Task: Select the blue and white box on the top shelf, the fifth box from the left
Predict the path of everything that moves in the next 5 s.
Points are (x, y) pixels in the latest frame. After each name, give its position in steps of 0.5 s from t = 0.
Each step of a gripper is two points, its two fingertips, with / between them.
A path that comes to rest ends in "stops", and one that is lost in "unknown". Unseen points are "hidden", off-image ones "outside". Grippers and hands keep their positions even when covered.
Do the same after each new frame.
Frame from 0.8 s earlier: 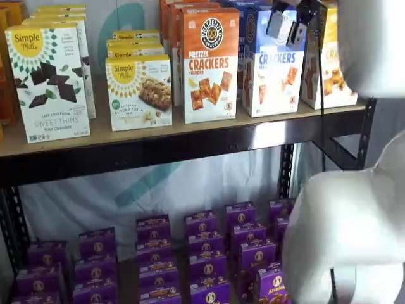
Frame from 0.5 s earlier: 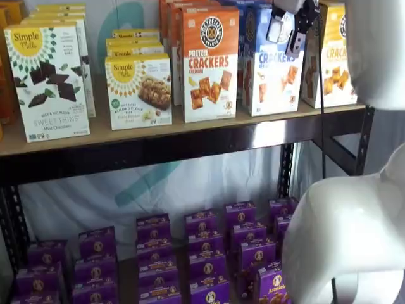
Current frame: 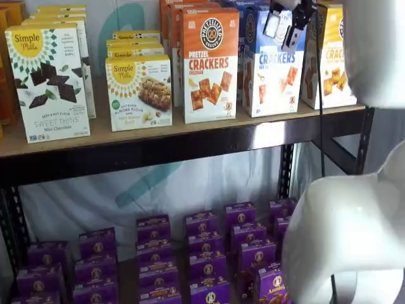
robot gripper: (269, 35)/(288, 51) (270, 9)/(287, 24) (268, 4)/(284, 19) (266, 5)/(281, 20) (264, 6)/(277, 20) (266, 10)/(277, 25) (269, 17)/(279, 30) (271, 24)/(281, 35) (272, 27)/(282, 38) (273, 30)/(282, 39) (272, 32)/(280, 41)

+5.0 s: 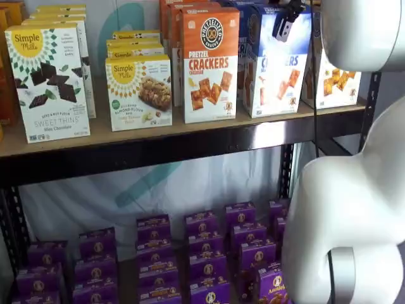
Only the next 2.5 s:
blue and white cracker box: (276, 61) (276, 61) (277, 60) (280, 61) (285, 67) (298, 82)
robot gripper: (272, 32)/(280, 41) (271, 33)/(280, 41) (272, 34)/(280, 42) (275, 32)/(283, 41) (280, 38)/(289, 46) (292, 49)/(301, 59)

